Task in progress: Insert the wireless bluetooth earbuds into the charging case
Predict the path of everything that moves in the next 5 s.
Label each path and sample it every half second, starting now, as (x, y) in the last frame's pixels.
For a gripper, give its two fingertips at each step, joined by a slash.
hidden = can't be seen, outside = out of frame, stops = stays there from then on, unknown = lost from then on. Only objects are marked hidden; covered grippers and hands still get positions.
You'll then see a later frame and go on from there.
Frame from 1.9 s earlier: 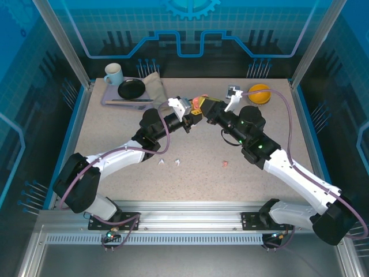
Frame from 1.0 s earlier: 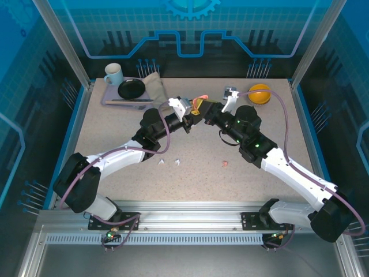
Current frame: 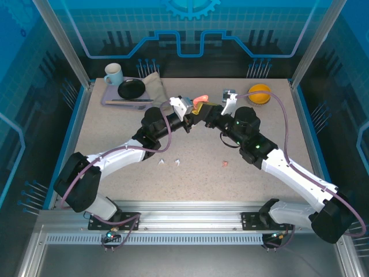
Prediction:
robot's right gripper: (200, 104)/(202, 104) (198, 105)/(201, 105) (195, 105)/(201, 105) (193, 104)/(202, 103) (193, 100)/(204, 101) (198, 103)/(209, 107) (193, 107)/(204, 111) (191, 105)/(202, 109) stops

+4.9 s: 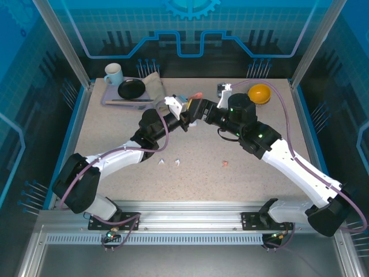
pink charging case: (195, 100) (197, 102) (197, 103) (197, 104) (197, 104) (197, 105) (195, 108) (189, 111) (183, 115) (180, 119) (179, 119)
robot's left gripper: (197, 103)/(200, 106) (198, 105)/(201, 108) (199, 106)/(202, 109) (199, 106)/(202, 109) (199, 106)/(202, 109) (198, 107)/(201, 110) (200, 109)/(202, 112) (191, 111)/(194, 114) (184, 117)/(187, 120) (181, 122)/(184, 125) (181, 122)/(184, 125)
robot's right gripper: (190, 103)/(201, 106) (205, 103)/(213, 110) (197, 102)/(205, 110) (195, 101)/(202, 109) (192, 99)/(199, 107) (189, 96)/(197, 104) (195, 95)/(203, 102) (221, 113)/(232, 120) (224, 153)/(237, 158) (220, 158)/(232, 162) (220, 160)/(231, 163)

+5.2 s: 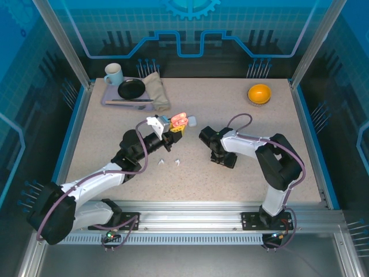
pink charging case: (179, 119) (179, 119) (180, 120) (180, 120) (180, 119) (183, 116) (187, 109) (189, 102) stops
robot's left gripper: (181, 122)/(184, 125) (181, 122)/(184, 125) (181, 122)/(184, 126) (181, 122)/(184, 126) (182, 121)/(185, 125) (183, 117)/(186, 121) (190, 113)/(192, 117) (191, 103)/(193, 107) stops
robot's right gripper: (221, 161)/(230, 164) (221, 161)/(229, 164) (224, 162)/(231, 164) (225, 162)/(230, 164) (228, 156)/(233, 159) (224, 123)/(229, 125) (211, 85)/(216, 83) (198, 89)/(202, 85) (195, 92)/(199, 89) (196, 97)/(199, 94) (199, 96)/(202, 93)

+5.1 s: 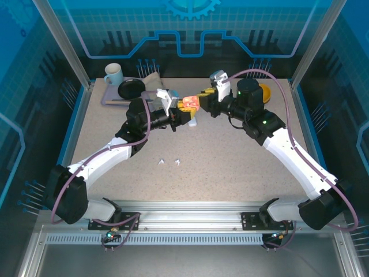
pink charging case: (191, 103) (191, 103) (191, 102) (191, 101) (191, 101) (192, 102) (192, 103) (194, 107) (196, 112) (198, 108) (216, 115)
pink earbud: (195, 102) (195, 102) (195, 102) (194, 103) (194, 103) (195, 104) (196, 105) (197, 108) (199, 113) hidden hidden
robot's left gripper: (193, 105)/(195, 109) (193, 105)/(195, 109) (193, 104)/(195, 108) (193, 105)/(195, 108) (193, 104)/(195, 107) (193, 103)/(195, 107) (193, 103)/(195, 106) (195, 109)/(197, 113) (198, 113)/(199, 117) (196, 107)/(198, 110) (217, 114)/(219, 114)
robot's right gripper: (199, 96)/(202, 93) (198, 95)/(201, 92) (197, 97)/(200, 95) (196, 99)/(199, 97) (192, 103)/(199, 98) (194, 102)/(203, 95) (200, 92)/(213, 86) (195, 71)/(209, 71) (189, 99)/(201, 98) (204, 106)/(217, 106) (238, 121)/(250, 128)

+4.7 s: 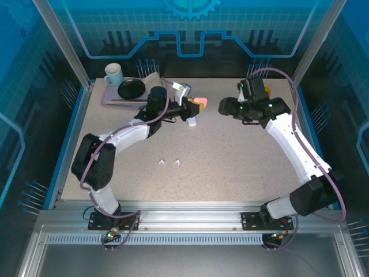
pink charging case: (200, 103) (227, 123) (225, 127) (223, 130) (223, 130) (223, 130) (223, 130) (223, 130) (223, 130) (223, 130) hidden
white charging case: (192, 121) hidden hidden (192, 121) (192, 121) (192, 121) (191, 122) (191, 122) (185, 127) (180, 131) (176, 134)
robot's left gripper: (200, 104)/(203, 106) (226, 125)/(229, 125) (220, 131)/(232, 125) (205, 122)/(223, 117) (143, 112)/(158, 101) (138, 115)/(152, 103) stops
robot's right gripper: (222, 108)/(235, 112) (241, 123)/(253, 131) (243, 124)/(255, 132) (243, 123)/(255, 132) (197, 111)/(210, 115) (186, 114)/(198, 116) (182, 129)/(194, 130) (182, 106)/(195, 108) (182, 114)/(194, 115) (169, 128)/(180, 127) (162, 123)/(174, 121)

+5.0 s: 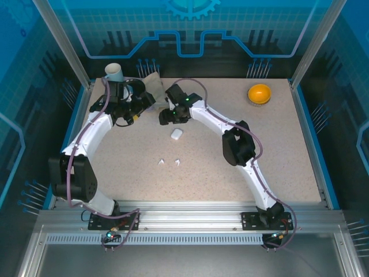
white charging case: (176, 134) (176, 134) hidden (181, 132) (181, 132) (181, 132) (181, 132) (181, 133) (182, 134) (183, 136) (184, 137)
robot's left gripper: (139, 114)/(153, 102) (129, 108)/(142, 95) (128, 108)/(141, 95) (130, 110)/(142, 97) (129, 112)/(142, 99) (130, 114)/(142, 101) (132, 114)/(143, 100) (132, 114)/(143, 100) (132, 119)/(143, 105) stops
robot's right gripper: (163, 123)/(174, 121) (154, 136)/(166, 134) (171, 143)/(183, 141) (175, 122)/(190, 122) (174, 130)/(189, 127) (173, 134)/(187, 130) (173, 133)/(186, 129) (174, 133)/(186, 129) (176, 135)/(188, 132) (177, 136)/(189, 133) (178, 138)/(190, 134)

